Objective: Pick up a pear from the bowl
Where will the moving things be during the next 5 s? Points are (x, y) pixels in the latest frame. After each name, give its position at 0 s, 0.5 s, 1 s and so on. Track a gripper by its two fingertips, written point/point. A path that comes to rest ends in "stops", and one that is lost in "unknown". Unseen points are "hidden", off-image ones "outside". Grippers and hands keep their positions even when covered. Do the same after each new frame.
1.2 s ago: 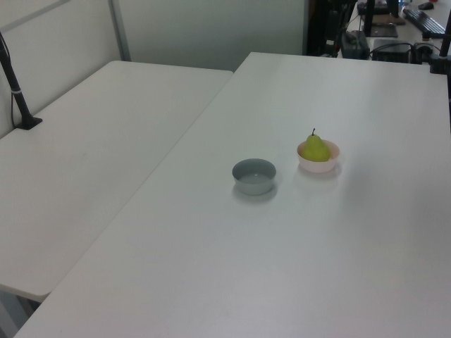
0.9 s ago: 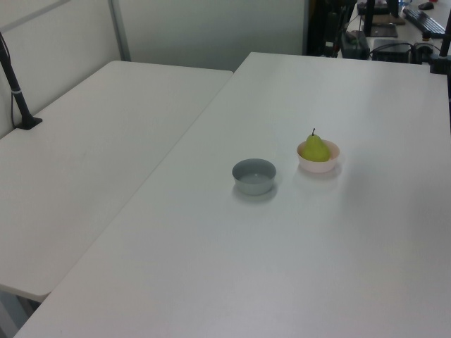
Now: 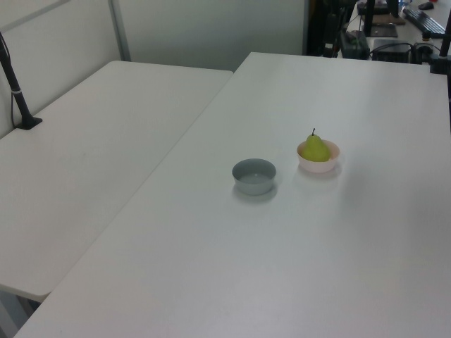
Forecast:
green pear: (316, 150) (316, 150) (316, 150) (316, 150) (316, 150) (315, 150) (315, 150) (318, 142) (323, 120) (329, 89) (331, 94)
gripper: (334, 46)/(327, 57) (333, 57)/(334, 72) (329, 82)/(335, 97) (320, 106)/(325, 122) (314, 128)/(320, 145) (313, 139)/(317, 153) (312, 143)/(315, 153) (314, 137)/(317, 148) (317, 109)/(319, 118) (328, 80)/(328, 88) (332, 85)/(330, 93)

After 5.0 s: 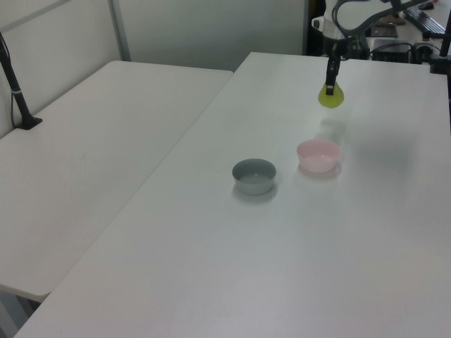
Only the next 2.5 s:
green pear: (331, 95) (330, 107) stops
gripper: (332, 87)/(330, 94) (330, 99)/(328, 106) (330, 93)/(326, 104) (332, 64)/(325, 76) (347, 43)/(338, 58) (333, 51)/(324, 61)

